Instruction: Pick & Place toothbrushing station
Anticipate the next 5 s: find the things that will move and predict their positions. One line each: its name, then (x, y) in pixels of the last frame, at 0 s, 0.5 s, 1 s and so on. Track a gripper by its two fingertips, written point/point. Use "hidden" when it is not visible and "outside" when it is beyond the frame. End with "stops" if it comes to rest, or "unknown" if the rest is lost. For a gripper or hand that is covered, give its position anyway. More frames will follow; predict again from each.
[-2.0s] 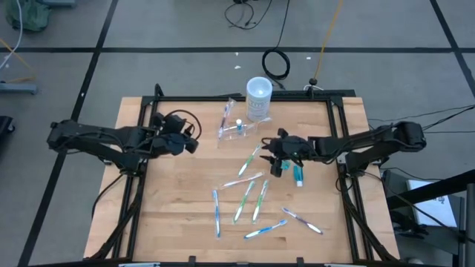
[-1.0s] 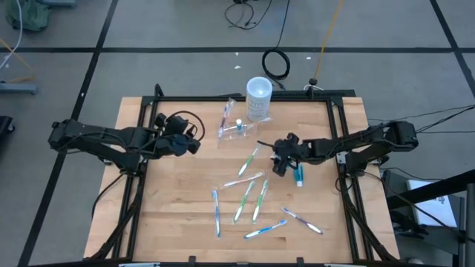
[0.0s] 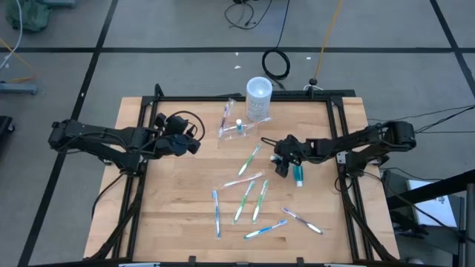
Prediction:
small teal toothpaste tube: (281, 162) (281, 162) (281, 161) (271, 156) (263, 152) (263, 154) (263, 157) (263, 156) (260, 156) stops
robot's left gripper: (189, 120)/(195, 125) (189, 120)/(195, 125) (189, 120)/(195, 125) (189, 120)/(195, 125) (197, 125)/(203, 130) (248, 155)/(249, 163) (254, 151)/(255, 163) (258, 149)/(259, 166) (259, 147)/(260, 163) (259, 148)/(260, 160) (259, 150)/(260, 159)
robot's right gripper: (271, 161)/(274, 153) (271, 161)/(273, 155) (272, 160)/(273, 157) (262, 156)/(263, 153) (250, 150)/(250, 145) (255, 154)/(253, 150) (255, 155)/(253, 150) (255, 154)/(253, 149) (251, 155)/(249, 150) stops

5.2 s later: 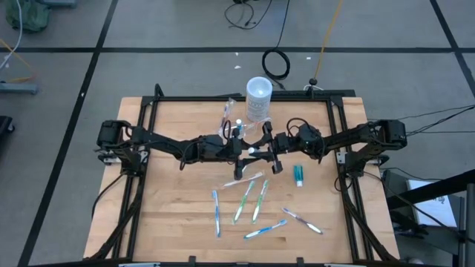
small teal toothpaste tube: (258, 155) (256, 156) (253, 155) (251, 154) (251, 154) (252, 152) (252, 151) (252, 148) (249, 138) (239, 127) (236, 119)
robot's left gripper: (259, 150)/(260, 159) (258, 151)/(258, 161) (252, 149)/(254, 158) (252, 148)/(254, 157) (253, 146)/(255, 155) (254, 146)/(255, 155) (254, 146)/(255, 156) (241, 139)/(245, 152) (216, 126)/(221, 140) stops
robot's right gripper: (250, 153)/(248, 147) (250, 156)/(248, 146) (250, 155)/(249, 144) (250, 154)/(249, 141) (250, 151)/(249, 143) (249, 149)/(249, 144) (249, 149)/(249, 144) (249, 148)/(250, 143) (242, 137)/(244, 132) (228, 122)/(231, 119) (231, 113)/(234, 110)

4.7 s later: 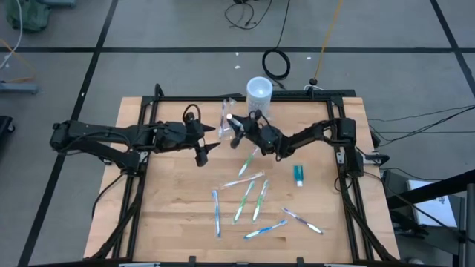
wrapped green and white toothbrush: (249, 160) (249, 160) (249, 160) (249, 160) (249, 160) (249, 160) (249, 160) (249, 160) (247, 161) (243, 163) (243, 168)
robot's right gripper: (229, 118)/(232, 115) (232, 113)/(235, 110) (232, 114)/(236, 111) (232, 113)/(238, 108) (236, 133)/(239, 126) (257, 151)/(260, 144) (261, 144)/(266, 140) (263, 139)/(267, 136) (253, 145)/(258, 142) (251, 150)/(255, 146) (253, 157)/(255, 152)

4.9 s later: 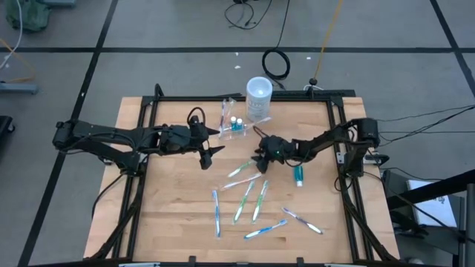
wrapped green and white toothbrush: (243, 168) (243, 168) (244, 168) (246, 167) (243, 160) (243, 151) (255, 133) (255, 130) (255, 127) stops
robot's right gripper: (251, 157)/(254, 152) (256, 166)/(257, 159) (257, 163)/(258, 155) (260, 161)/(261, 155) (259, 160)/(259, 159) (259, 149)/(259, 149) (264, 132)/(264, 132) (270, 118)/(270, 118) (268, 121)/(268, 121) (267, 122)/(265, 122) (266, 120)/(264, 118)

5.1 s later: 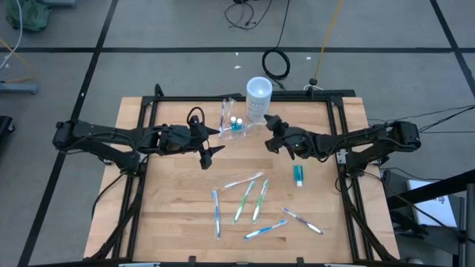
robot's right gripper: (267, 118)/(265, 115) (263, 113)/(265, 110) (254, 139)/(254, 139) (267, 141)/(267, 141) (267, 123)/(267, 123) (262, 117)/(262, 117) (262, 122)/(262, 122) (253, 152)/(253, 152) (250, 125)/(250, 125) (257, 111)/(257, 111) (257, 116)/(257, 116)

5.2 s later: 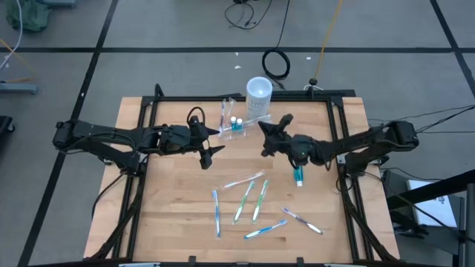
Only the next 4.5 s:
robot's left gripper: (220, 132)/(225, 146) (224, 147)/(226, 161) (240, 162)/(242, 175) (245, 166)/(247, 179) (249, 165)/(252, 176) (248, 165)/(252, 176) (248, 168)/(251, 175) (249, 169)/(249, 169) (242, 154)/(242, 154) (226, 116)/(226, 116)
robot's right gripper: (259, 122)/(259, 122) (259, 134)/(259, 134) (259, 134)/(259, 134) (259, 133)/(259, 133) (259, 134)/(259, 134) (259, 134)/(259, 134) (259, 134)/(259, 134) (259, 134)/(259, 134) (261, 132)/(261, 132) (266, 128)/(266, 128)

